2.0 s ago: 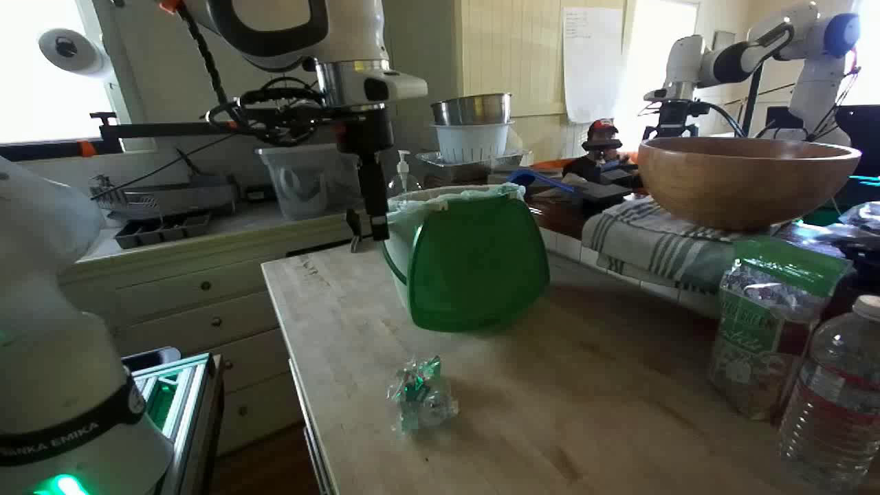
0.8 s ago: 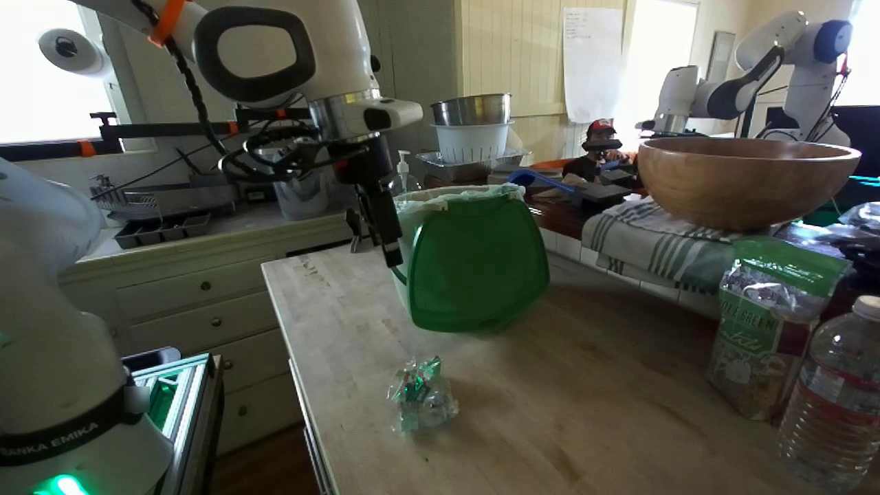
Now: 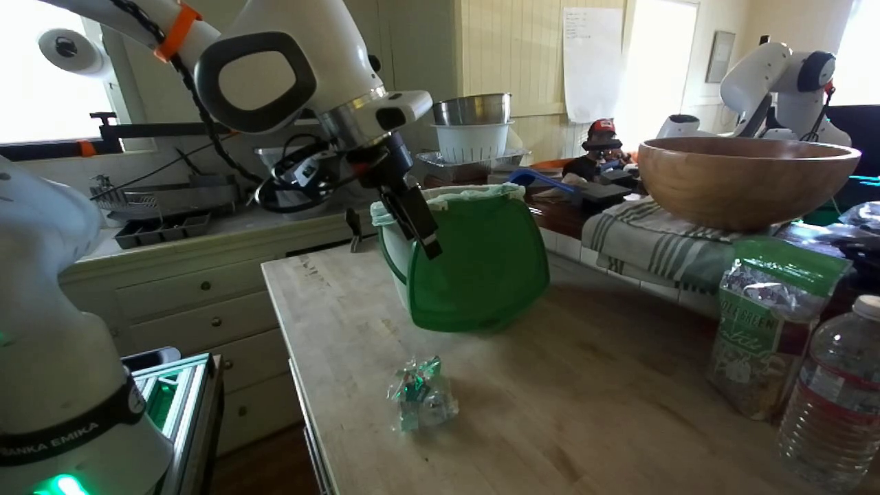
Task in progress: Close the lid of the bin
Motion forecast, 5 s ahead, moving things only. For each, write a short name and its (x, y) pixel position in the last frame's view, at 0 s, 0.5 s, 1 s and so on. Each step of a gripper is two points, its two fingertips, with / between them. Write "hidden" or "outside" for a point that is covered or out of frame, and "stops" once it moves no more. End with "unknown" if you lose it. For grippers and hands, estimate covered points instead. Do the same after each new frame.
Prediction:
green bin lid: (477, 264) (477, 264) (483, 266) (503, 269) (511, 269) (513, 269) (515, 270) (522, 271) stops
gripper: (435, 255)/(413, 238) (436, 273)/(414, 252) (438, 289)/(418, 265) (459, 289)/(440, 265) (466, 289)/(448, 267) (463, 325)/(448, 299) (467, 346)/(466, 309) (475, 333)/(480, 292) (470, 343)/(481, 299) (466, 352)/(480, 316) (483, 327)/(490, 311)

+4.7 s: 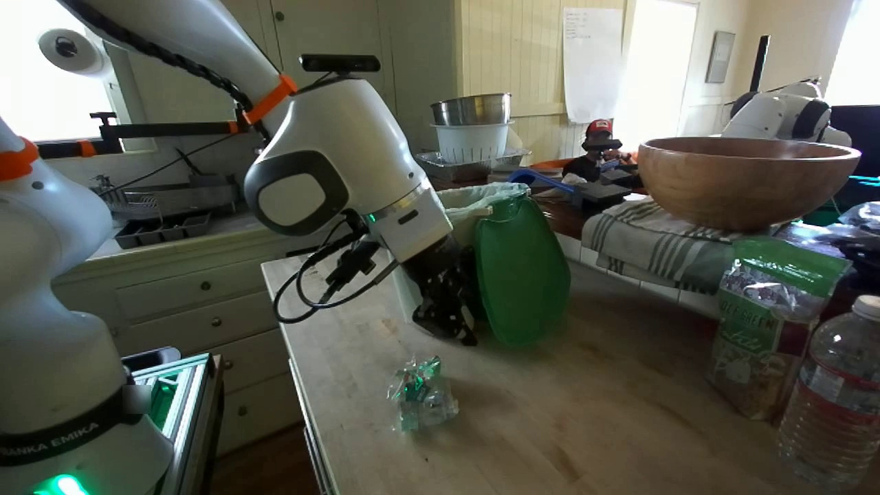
green bin lid: (521, 271) (526, 271) (531, 271) (526, 269) (513, 265) (503, 263) (502, 263) (500, 263) (498, 263) (501, 264) (518, 261)
gripper: (471, 342)/(481, 318) (495, 313)/(499, 303) (505, 307)/(511, 287) (470, 325)/(486, 283) (434, 330)/(447, 288) (431, 327)/(437, 288) (429, 316)/(428, 280) (439, 308)/(432, 276) (457, 302)/(445, 275) (464, 309)/(453, 281) (487, 311)/(475, 281)

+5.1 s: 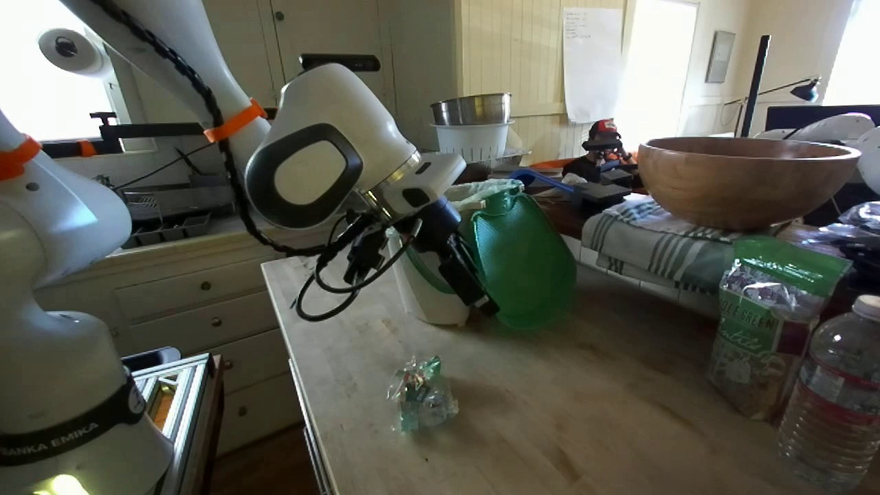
green bin lid: (524, 260) (517, 261) (509, 262) (505, 263) (505, 263) (505, 263) (505, 263) (505, 263) (505, 263) (512, 263) (541, 257)
gripper: (493, 310)/(481, 280) (499, 309)/(489, 281) (495, 307)/(484, 285) (490, 316)/(478, 296) (493, 314)/(480, 295) (503, 301)/(480, 291) (500, 300)/(468, 291) (489, 320)/(452, 311) (502, 309)/(460, 305) (510, 307)/(477, 305) (523, 295)/(511, 296)

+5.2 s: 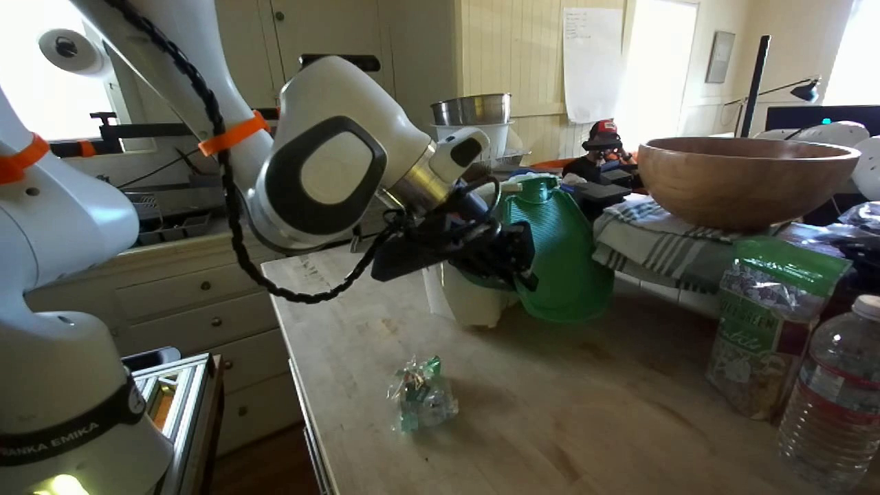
green bin lid: (555, 253) (561, 261) (566, 268) (572, 273) (579, 271) (587, 269) (593, 263) (597, 250) (596, 228) (588, 200) (580, 170)
white bin with green handle: (483, 249) (494, 252) (506, 255) (514, 257) (515, 257) (515, 257) (515, 257) (512, 256) (507, 253) (500, 250) (492, 247)
gripper: (533, 285)/(522, 287) (525, 264)/(518, 268) (510, 298)/(504, 300) (503, 315)/(497, 316) (511, 319)/(505, 322) (522, 311)/(516, 316) (524, 293)/(519, 300) (530, 268)/(524, 276) (527, 231)/(522, 239) (526, 183)/(522, 190) (529, 163)/(526, 169)

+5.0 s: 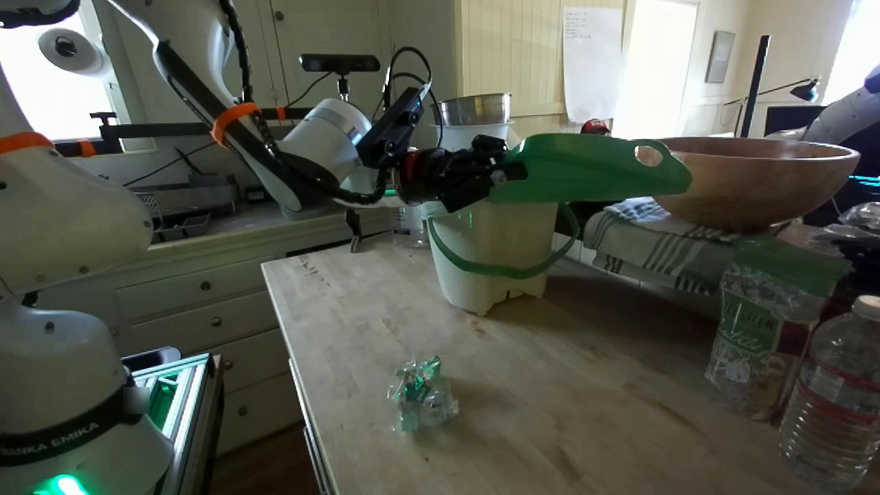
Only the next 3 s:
green bin lid: (580, 170) (572, 168) (564, 158) (556, 148) (553, 142) (549, 134) (542, 129)
gripper: (529, 163)/(526, 169) (517, 161)/(514, 166) (498, 145)/(495, 150) (487, 133)/(484, 136) (483, 127)/(480, 129) (479, 117)/(476, 118) (471, 112)/(469, 112)

